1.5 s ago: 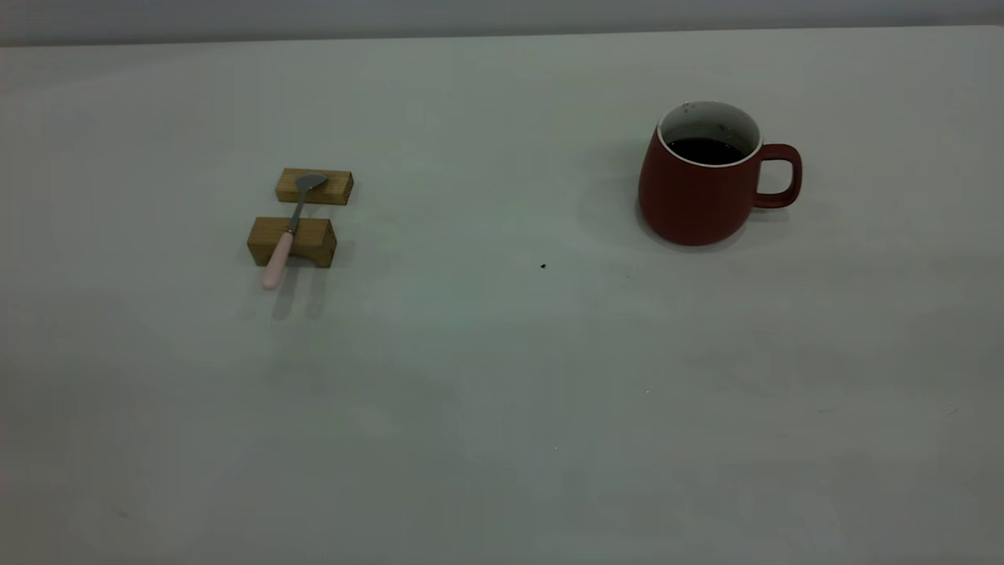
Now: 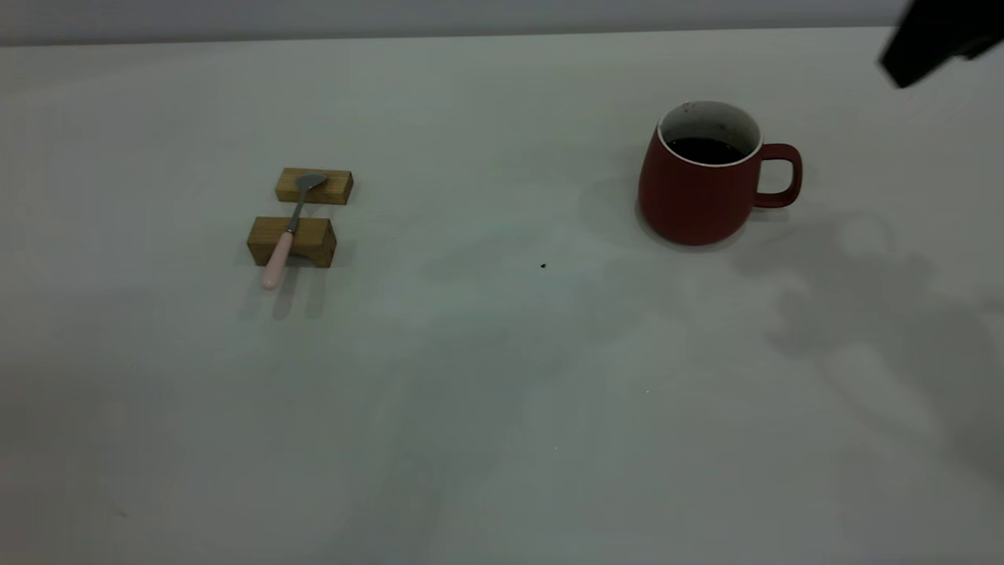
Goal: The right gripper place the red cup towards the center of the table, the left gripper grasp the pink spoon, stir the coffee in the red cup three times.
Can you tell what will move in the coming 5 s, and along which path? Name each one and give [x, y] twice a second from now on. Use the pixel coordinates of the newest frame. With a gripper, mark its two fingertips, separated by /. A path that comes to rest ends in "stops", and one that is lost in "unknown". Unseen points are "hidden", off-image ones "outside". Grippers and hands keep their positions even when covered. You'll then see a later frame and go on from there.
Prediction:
red cup: [711, 174] [711, 174] [711, 174] [681, 174] [607, 179] [535, 186] [516, 182] stops
robot's right gripper: [882, 75]/[945, 49] [818, 129]/[837, 88] [803, 179]/[793, 129] [756, 181]/[754, 132] [656, 201]/[652, 149] [566, 188]/[565, 133] [557, 131]/[576, 92] [711, 70]/[781, 75] outside outside outside

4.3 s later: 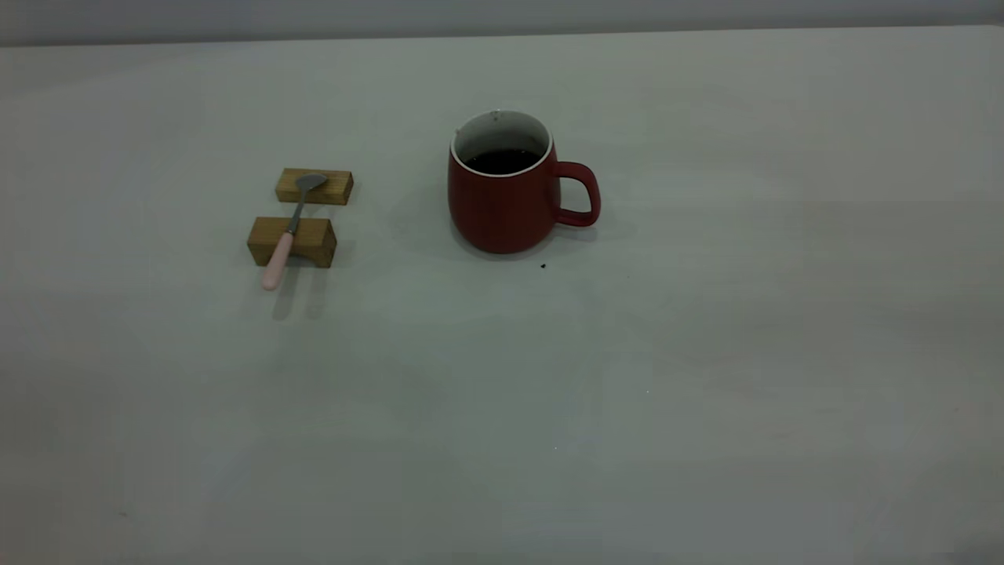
robot's left gripper: outside outside outside outside outside [38, 152]/[113, 143] [251, 201]/[314, 197] [188, 222]/[255, 227] [220, 242]/[284, 244] [248, 264]/[308, 266] [244, 274]/[305, 277]

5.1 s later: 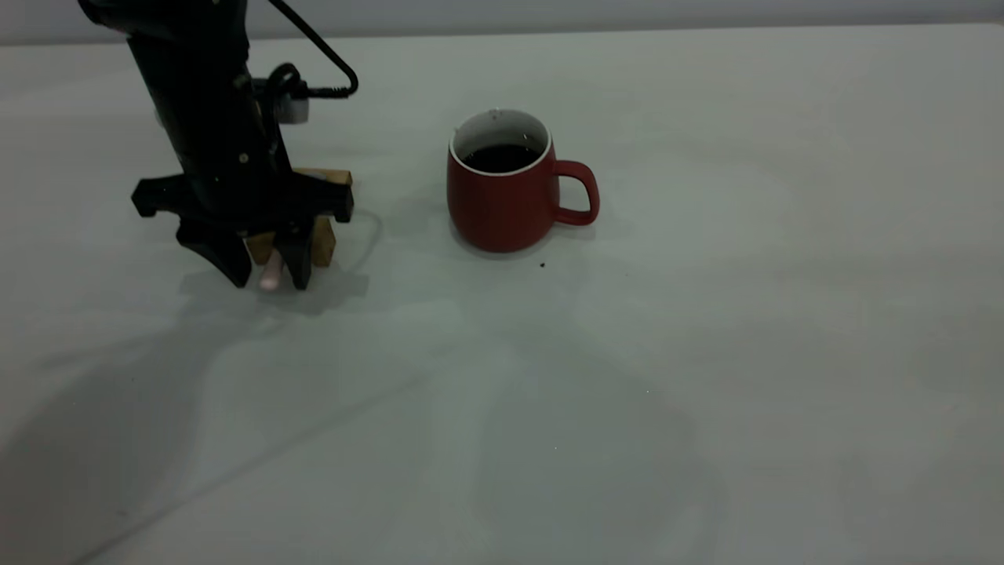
pink-handled spoon: [292, 231] [281, 215] [356, 148] [460, 41] [497, 21] [514, 53] [530, 81] [546, 108] [547, 127] [533, 135] [511, 135]
robot's left gripper: [245, 278]/[305, 281] [263, 284]/[279, 285] [333, 182]/[348, 174] outside outside [574, 2]/outside [580, 87]/[574, 79] [592, 72]/[584, 64] [567, 100]/[560, 94] [595, 80]/[589, 74] [533, 108]/[528, 102]

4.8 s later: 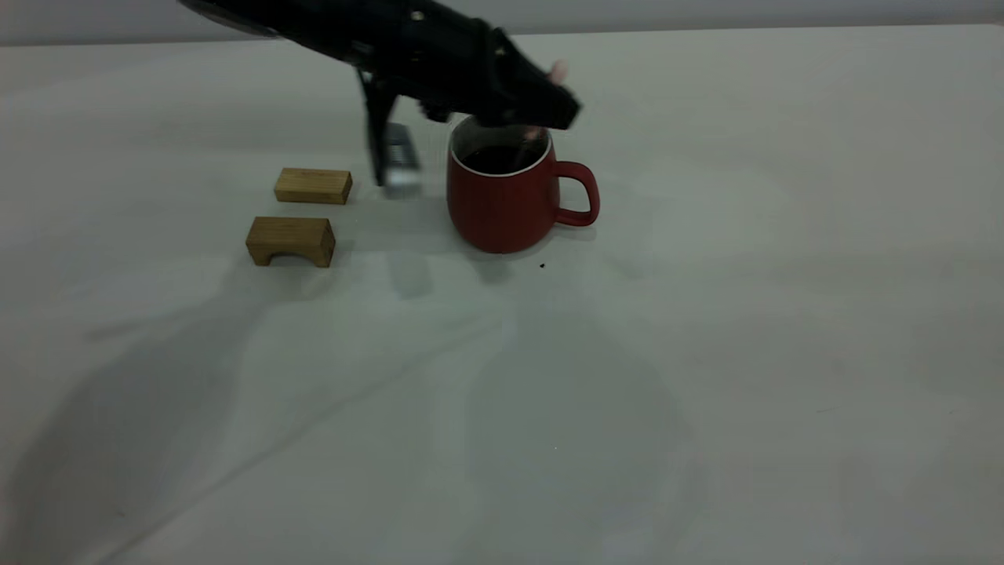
pink-handled spoon: [525, 140] [496, 130] [497, 133] [518, 133] stops
robot's left gripper: [572, 119]/[567, 113] [535, 108]/[530, 103] [539, 111]/[534, 105] [549, 137]/[545, 95] [473, 77]/[519, 9] outside outside outside outside outside outside

